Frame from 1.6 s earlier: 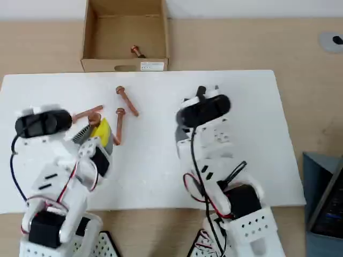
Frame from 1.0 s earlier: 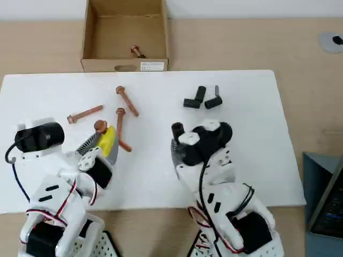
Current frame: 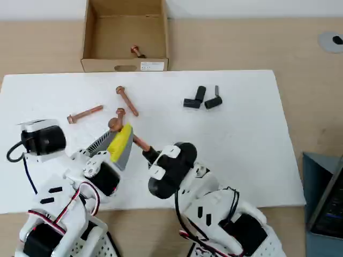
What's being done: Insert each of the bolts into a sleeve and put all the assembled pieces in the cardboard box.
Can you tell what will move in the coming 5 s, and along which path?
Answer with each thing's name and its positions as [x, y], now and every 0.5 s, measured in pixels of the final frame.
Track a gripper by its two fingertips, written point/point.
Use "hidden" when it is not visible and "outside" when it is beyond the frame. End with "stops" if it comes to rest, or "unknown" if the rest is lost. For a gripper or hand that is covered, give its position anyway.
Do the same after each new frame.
copper bolt: [130, 136] [133, 143] [137, 150] [141, 155] [145, 155] [154, 155] [167, 147] [183, 138] hidden hidden [138, 39]
black sleeve: [152, 156] [151, 156] [150, 157] [149, 157] [151, 156] [155, 155] [167, 147] [182, 138] hidden hidden [141, 40]
left gripper: [119, 128]/[129, 124] [122, 136]/[133, 132] [127, 146]/[137, 142] [131, 152]/[141, 149] [132, 150]/[147, 150] [116, 141]/[131, 144] [87, 138]/[91, 138] [82, 149]/[86, 149] [84, 153]/[88, 152] [81, 153]/[86, 152] [79, 153]/[84, 153]
right gripper: [150, 163]/[159, 153] [150, 163]/[158, 152] [149, 162]/[156, 151] [148, 161]/[152, 150] [147, 159]/[151, 147] [149, 157]/[155, 145] [160, 150]/[170, 140] [170, 121]/[181, 115] [150, 65]/[161, 59] [139, 36]/[148, 29] [140, 40]/[147, 31]

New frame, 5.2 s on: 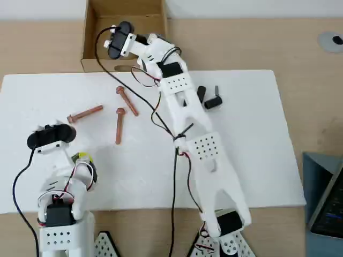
copper bolt: [138, 39] hidden hidden [146, 52] stops
black sleeve: [141, 40] hidden hidden hidden [150, 54] stops
right gripper: [141, 45]/[146, 35] [140, 47]/[151, 32] [139, 42]/[149, 25] [147, 37]/[160, 21] [161, 42]/[175, 28] [173, 55]/[186, 41] [191, 96]/[202, 81] [193, 106]/[200, 90] [192, 109]/[198, 94] [191, 110]/[195, 97] [190, 109]/[192, 100]

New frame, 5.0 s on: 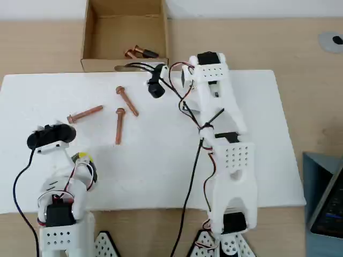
black sleeve: [191, 104] [185, 101] [188, 92] hidden hidden [245, 134] [254, 142] stops
left gripper: [79, 153]/[84, 153] [79, 153]/[84, 153] [79, 153]/[84, 153] [77, 150]/[82, 150] [75, 145]/[80, 144] [79, 136]/[85, 136] [98, 128]/[110, 130] [105, 123]/[120, 125] [110, 120]/[123, 122] [114, 119]/[124, 121] [116, 120]/[124, 122]
right gripper: [190, 109]/[192, 100] [185, 105]/[188, 96] [187, 97]/[192, 87] [210, 106]/[217, 98] [231, 119]/[240, 113] [247, 138]/[257, 134] [256, 146]/[266, 142] stops

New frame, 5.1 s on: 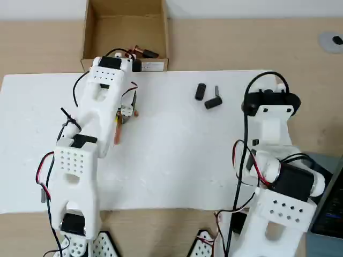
copper bolt: [119, 125] [117, 114] [110, 125] [111, 131] [112, 126] [120, 129] [130, 124] [140, 132] [139, 133] [139, 133] [152, 143]
black sleeve: [256, 142] [259, 140] [263, 145] hidden hidden [178, 147] [158, 151] [156, 149] stops
left gripper: [116, 120]/[124, 123] [114, 108]/[122, 110] [106, 116]/[115, 117] [108, 121]/[118, 122] [107, 120]/[117, 119] [112, 123]/[122, 119] [119, 119]/[130, 115] [129, 125]/[140, 121] [128, 126]/[139, 123] [128, 127]/[139, 124] [139, 135]/[151, 135]
right gripper: [258, 146]/[269, 143] [260, 143]/[271, 141] [259, 148]/[272, 147] [249, 147]/[262, 146] [210, 144]/[222, 141] [172, 150]/[183, 144] [155, 158]/[164, 149] [153, 156]/[163, 147] stops

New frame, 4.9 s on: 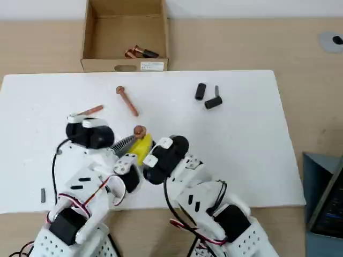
copper bolt: [146, 52] [146, 52] [146, 52] [146, 52] [146, 52] [146, 52] [146, 52] [146, 52] [144, 54] [141, 56] [140, 57]
black sleeve: [150, 54] [150, 54] [150, 54] [150, 54] [150, 54] [150, 54] [150, 54] [150, 54] [148, 56] [145, 58] [144, 59]
copper bolt: [150, 142] [158, 150] [158, 151] [166, 146] [180, 128] [181, 112] hidden hidden hidden hidden hidden
black sleeve: [156, 148] [158, 150] [156, 148] [163, 143] [178, 126] [180, 111] hidden hidden [153, 25] hidden hidden
left gripper: [138, 134]/[150, 133] [143, 138]/[157, 142] [130, 130]/[146, 132] [104, 129]/[108, 129] [85, 140]/[89, 140] [85, 142]/[89, 142] [84, 142]/[88, 142] [80, 143]/[85, 142] stops
right gripper: [152, 155]/[162, 146] [153, 156]/[163, 146] [153, 155]/[162, 146] [160, 150]/[170, 142] [173, 133]/[184, 126] [172, 95]/[183, 89] [163, 37]/[174, 32] [153, 26]/[163, 20] [149, 30]/[159, 21] [148, 29]/[161, 16] [151, 22]/[165, 10]

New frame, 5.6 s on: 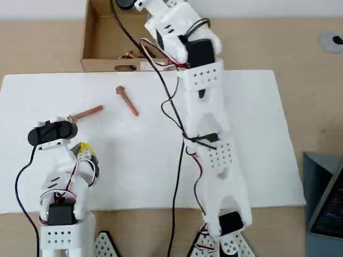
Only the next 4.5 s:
right gripper: [154, 15]/[170, 2] [166, 36]/[182, 27] [178, 57]/[194, 52] [190, 78]/[206, 77] [190, 84]/[207, 82] [193, 90]/[210, 89] [192, 92]/[207, 92] [194, 84]/[204, 84] [202, 64]/[213, 63] [213, 51]/[226, 50]

